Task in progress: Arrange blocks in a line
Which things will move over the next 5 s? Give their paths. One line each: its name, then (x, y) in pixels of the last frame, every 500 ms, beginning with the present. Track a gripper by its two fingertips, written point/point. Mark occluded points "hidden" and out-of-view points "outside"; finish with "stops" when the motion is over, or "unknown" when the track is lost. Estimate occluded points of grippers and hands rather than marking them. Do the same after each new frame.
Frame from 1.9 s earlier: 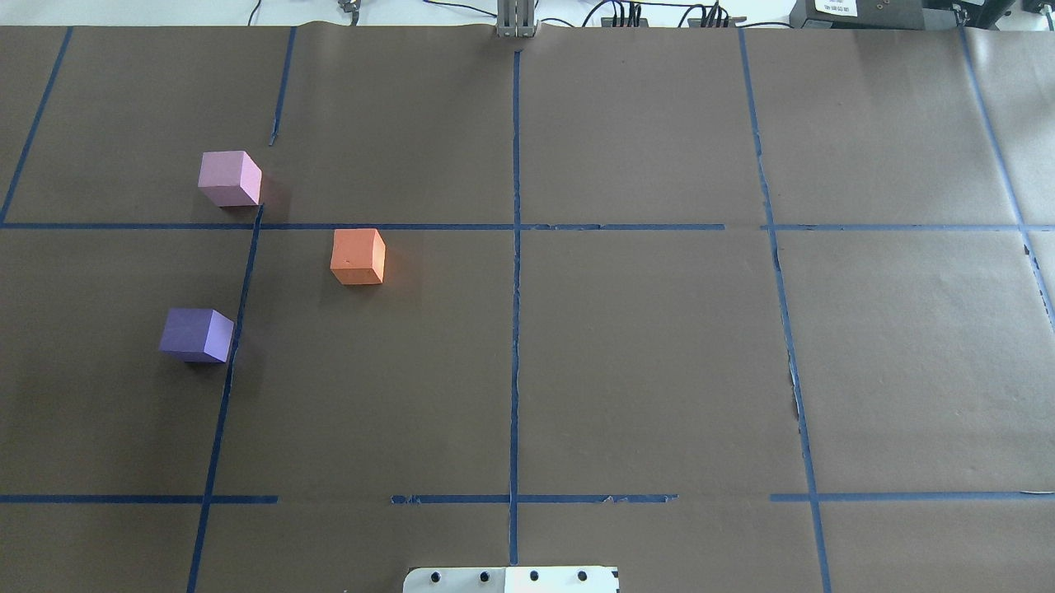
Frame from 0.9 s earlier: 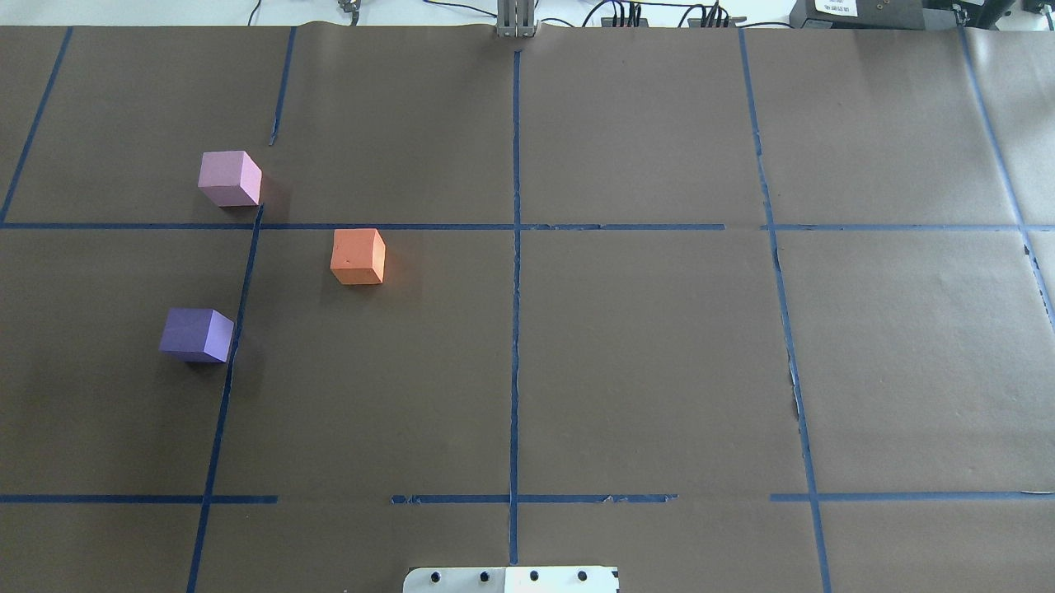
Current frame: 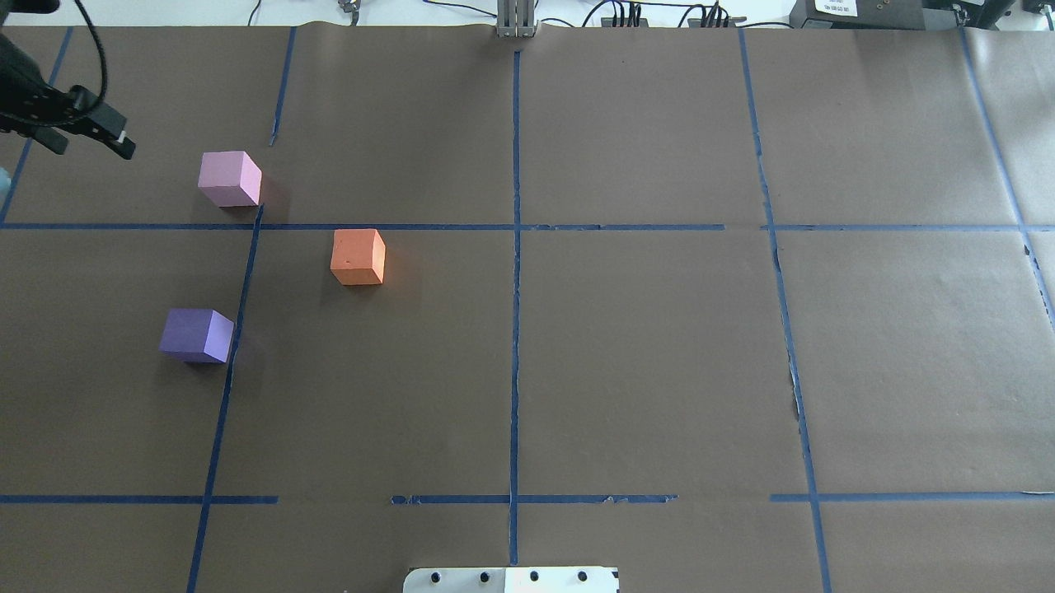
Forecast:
orange block: (358, 257) (358, 257) (358, 257) (358, 257) (358, 257) (358, 257) (358, 257) (358, 257) (361, 246) (320, 207) (189, 205)
black robot gripper: (63, 152)/(130, 155) (194, 198)/(260, 201) (272, 224)/(340, 227) (290, 235)/(357, 236) (307, 247)/(373, 246) (322, 257)/(387, 254) (324, 261)/(387, 259) (330, 263)/(387, 262) (333, 251)/(386, 251) (289, 210)/(344, 212) (158, 208)/(214, 211)

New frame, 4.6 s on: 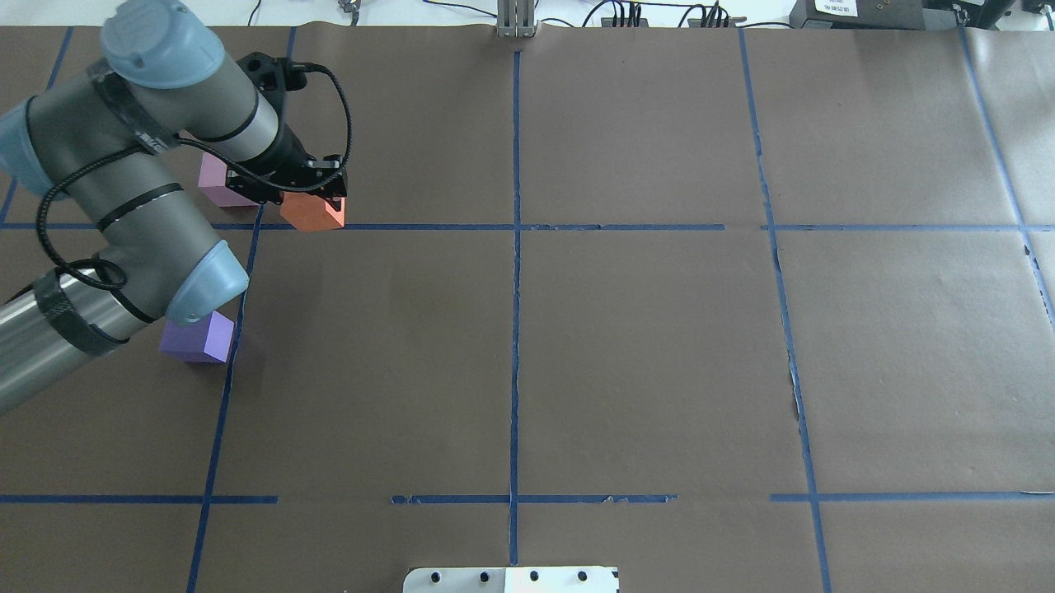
orange block: (313, 201) (188, 206) (180, 218) (195, 233) (207, 247) (210, 251) stops
black robot gripper: (282, 204)/(338, 206) (156, 210)/(213, 213) (149, 221)/(206, 226) (164, 237)/(219, 242) (177, 250)/(230, 255) (180, 254)/(232, 259) (183, 259)/(234, 264) (183, 259)/(236, 264) (182, 258)/(237, 263) (180, 257)/(241, 260) (172, 249)/(238, 251)

